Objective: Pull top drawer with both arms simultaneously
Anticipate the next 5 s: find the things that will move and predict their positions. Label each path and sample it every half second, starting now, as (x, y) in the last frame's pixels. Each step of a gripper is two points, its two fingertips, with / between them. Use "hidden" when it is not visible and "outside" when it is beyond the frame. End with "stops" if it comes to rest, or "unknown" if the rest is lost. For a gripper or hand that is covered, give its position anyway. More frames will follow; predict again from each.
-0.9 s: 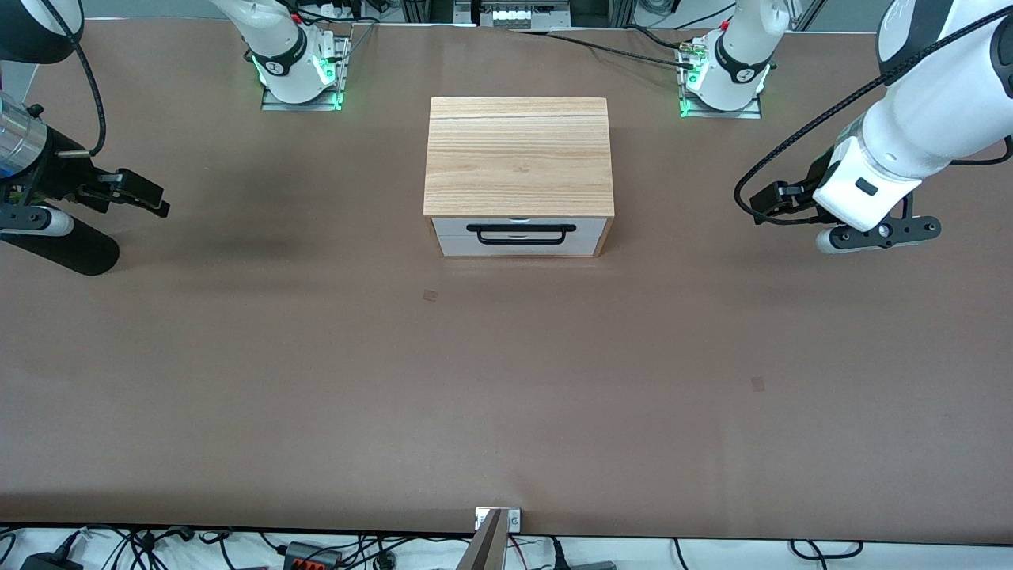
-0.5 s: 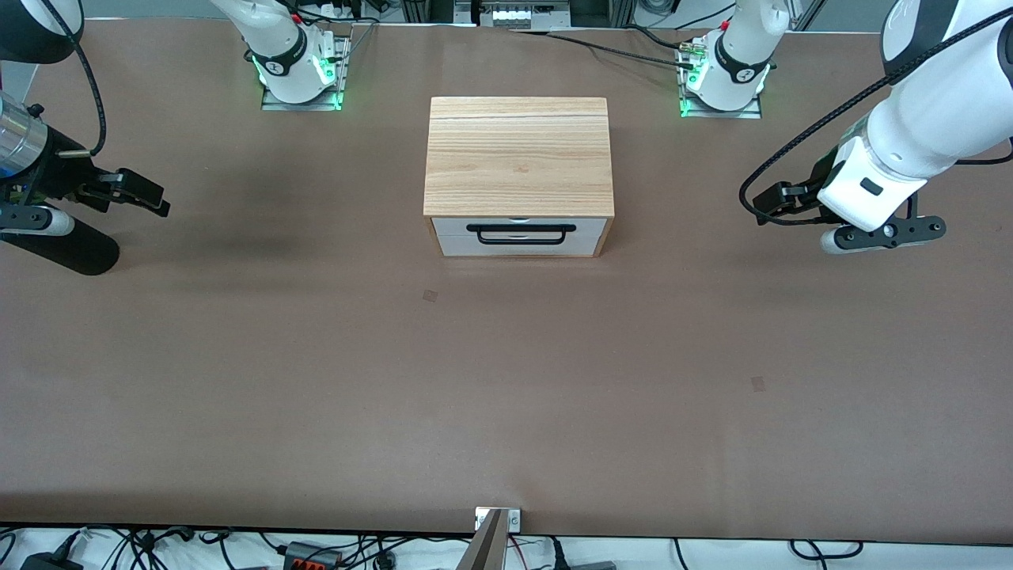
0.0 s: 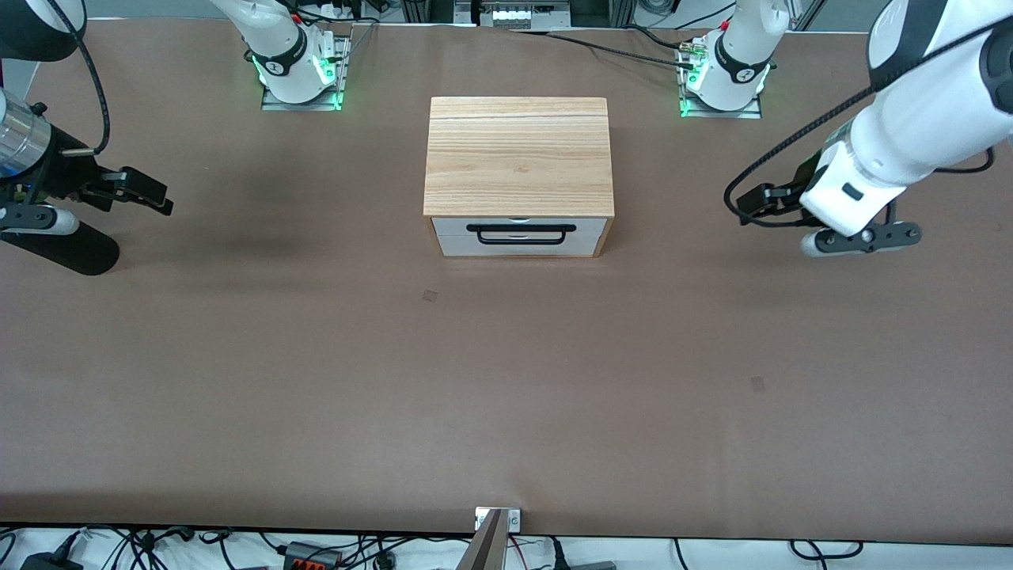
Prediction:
white-fronted wooden drawer with black handle: (519, 173) (519, 173) (519, 173) (519, 173) (519, 173) (519, 173) (519, 173) (519, 173) (519, 174) (519, 179) (521, 199)
robot's left gripper: (743, 219)/(799, 214) (673, 248)/(717, 256) (621, 254)/(646, 270) (573, 246)/(585, 261) (563, 244)/(568, 259) (554, 239)/(555, 250) (550, 237)/(550, 244) (546, 233)/(545, 237) (545, 235)/(545, 238) (547, 243)/(547, 246) (549, 266)/(549, 268)
robot's right gripper: (112, 206)/(167, 209) (175, 214)/(228, 212) (339, 244)/(377, 236) (448, 268)/(477, 259) (481, 271)/(494, 253) (489, 245)/(493, 228) (496, 238)/(497, 231) (496, 236)/(496, 233) (496, 235)/(497, 233) (498, 244)/(499, 242) (501, 265)/(502, 264)

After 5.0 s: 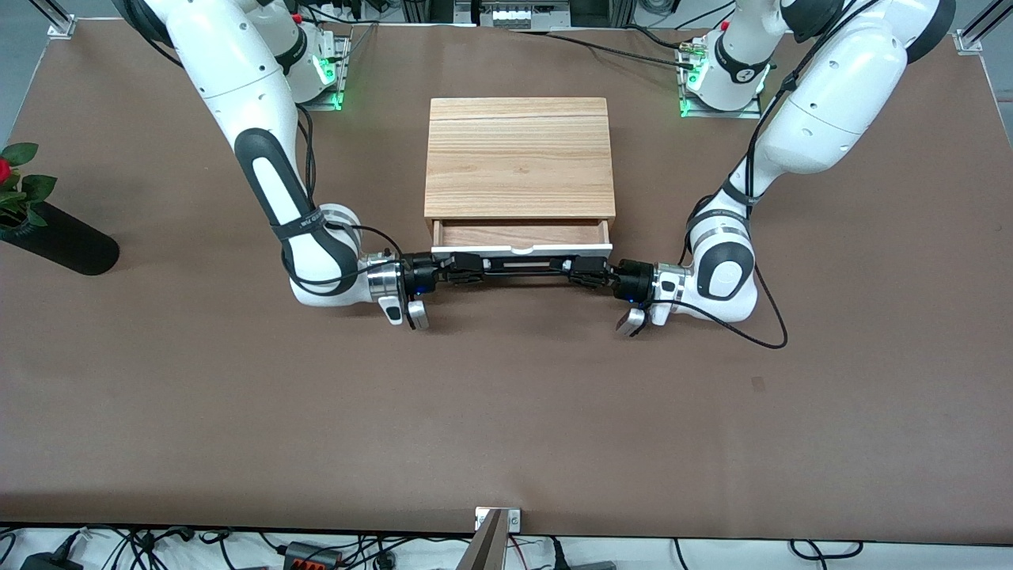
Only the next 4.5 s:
white-fronted wooden drawer with black handle: (521, 199) (521, 215) stops
robot's left gripper: (549, 266)/(549, 268) (550, 280)/(550, 283) (553, 281)/(552, 286) (566, 289)/(561, 306) (580, 297)/(583, 325) (625, 305)/(642, 335) (682, 270)/(718, 299) (738, 253)/(791, 267) (776, 246)/(836, 254) (765, 238)/(826, 241)
robot's right gripper: (501, 265)/(502, 264) (502, 280)/(502, 279) (475, 304)/(477, 295) (449, 312)/(459, 295) (370, 320)/(402, 296) (226, 291)/(276, 265) (107, 229)/(171, 211) (101, 205)/(161, 201) (88, 192)/(146, 194) (90, 193)/(149, 194)

